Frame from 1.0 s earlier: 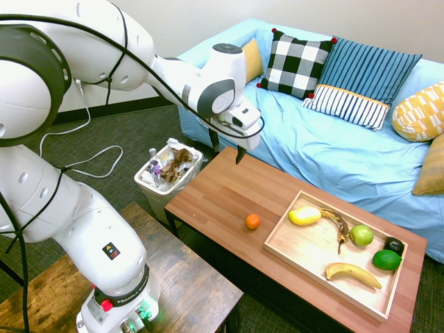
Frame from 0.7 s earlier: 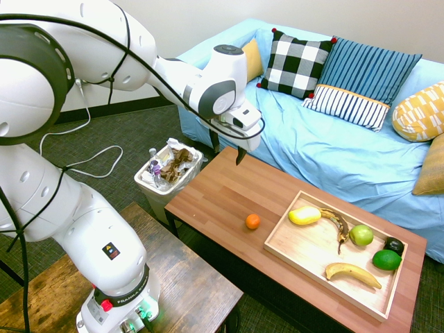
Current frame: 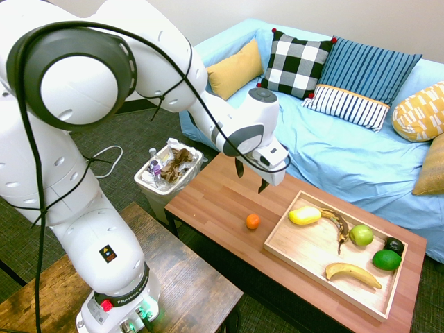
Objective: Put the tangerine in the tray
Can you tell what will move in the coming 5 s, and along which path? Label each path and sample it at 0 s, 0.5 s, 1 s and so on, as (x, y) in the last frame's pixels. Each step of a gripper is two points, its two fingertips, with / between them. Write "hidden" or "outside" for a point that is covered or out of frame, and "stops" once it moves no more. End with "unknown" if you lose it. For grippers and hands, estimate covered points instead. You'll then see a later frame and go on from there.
orange tangerine: (253, 221) (253, 221) (253, 221) (253, 221) (253, 221) (255, 218) (259, 212) (270, 214) (289, 225) (308, 236) (311, 240)
gripper: (261, 190)/(243, 176) (266, 205)/(250, 190) (267, 215)/(252, 201) (265, 220)/(249, 206) (261, 225)/(246, 211) (258, 225)/(243, 211) (257, 221)/(247, 212) (282, 210)/(275, 203) (316, 235)/(309, 226) (316, 242)/(310, 233) (314, 246)/(308, 238)

